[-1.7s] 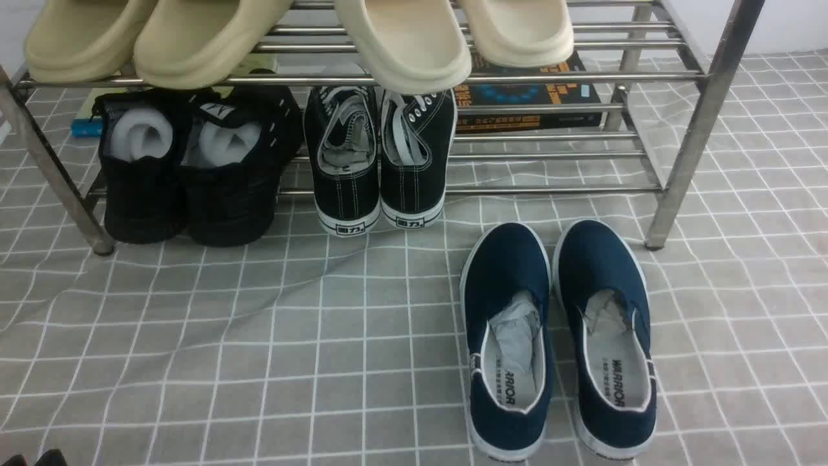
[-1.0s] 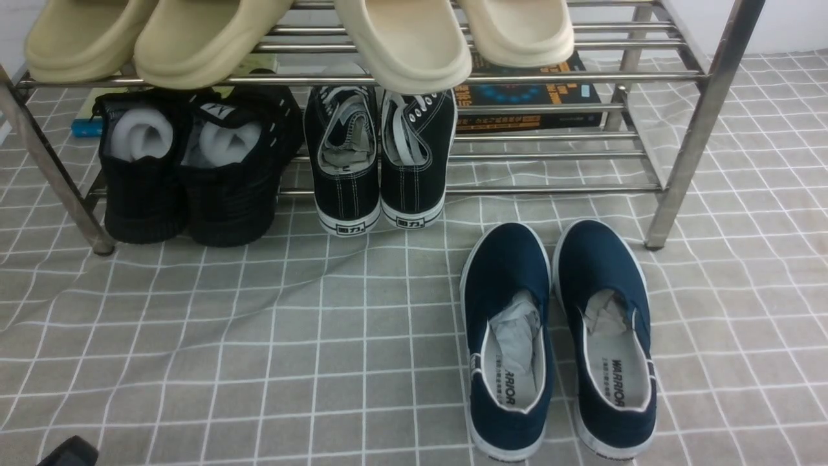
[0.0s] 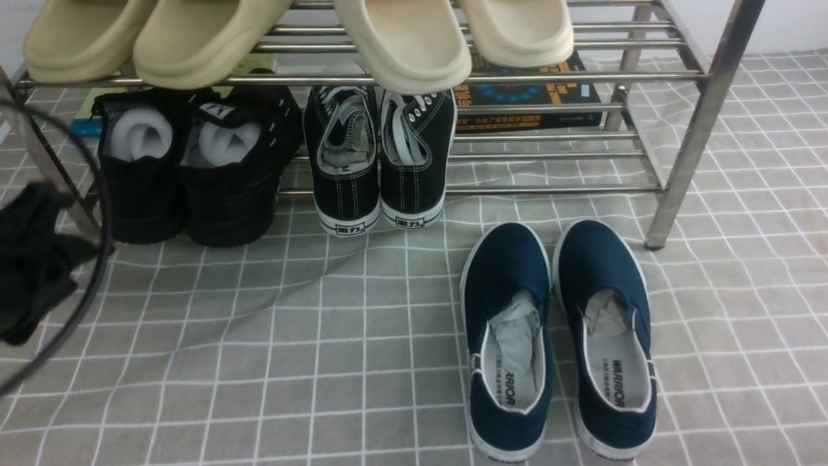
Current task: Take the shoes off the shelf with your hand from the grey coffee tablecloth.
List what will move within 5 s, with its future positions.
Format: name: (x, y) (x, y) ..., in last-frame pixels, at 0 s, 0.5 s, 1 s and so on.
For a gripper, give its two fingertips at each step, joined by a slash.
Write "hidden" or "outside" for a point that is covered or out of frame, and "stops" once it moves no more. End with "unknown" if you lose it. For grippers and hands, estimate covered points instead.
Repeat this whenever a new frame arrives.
black knit sneaker: (146, 162) (146, 162) (146, 162) (140, 176) (121, 237) (103, 324) (106, 344) stops
black knit sneaker: (237, 160) (237, 160) (237, 160) (237, 160) (237, 160) (237, 160) (237, 160) (237, 160) (238, 159) (240, 156) (243, 182)
robot's left gripper: (66, 280)/(86, 247) (123, 200)/(150, 142) (106, 214)/(125, 155) (124, 215)/(127, 208) (53, 309)/(57, 303) (34, 398)/(40, 392) (8, 439)/(54, 401) (108, 192)/(143, 153) (182, 204)/(211, 169) (191, 206)/(218, 172) (201, 217)/(203, 215)

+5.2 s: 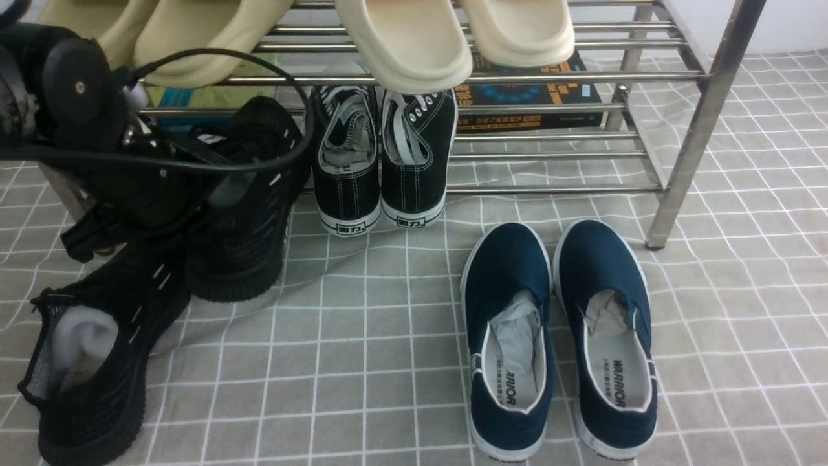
black knit sneaker: (245, 199) (251, 259) (246, 295) (242, 332) (238, 342) stops
robot's left gripper: (204, 235)/(207, 234) (211, 312)/(214, 311) (193, 373)/(196, 372) (185, 406)/(189, 405) (138, 366)/(176, 350) (1, 419)/(3, 419) (130, 400)/(130, 399) (120, 398)/(121, 398) (28, 458)/(32, 458) outside outside

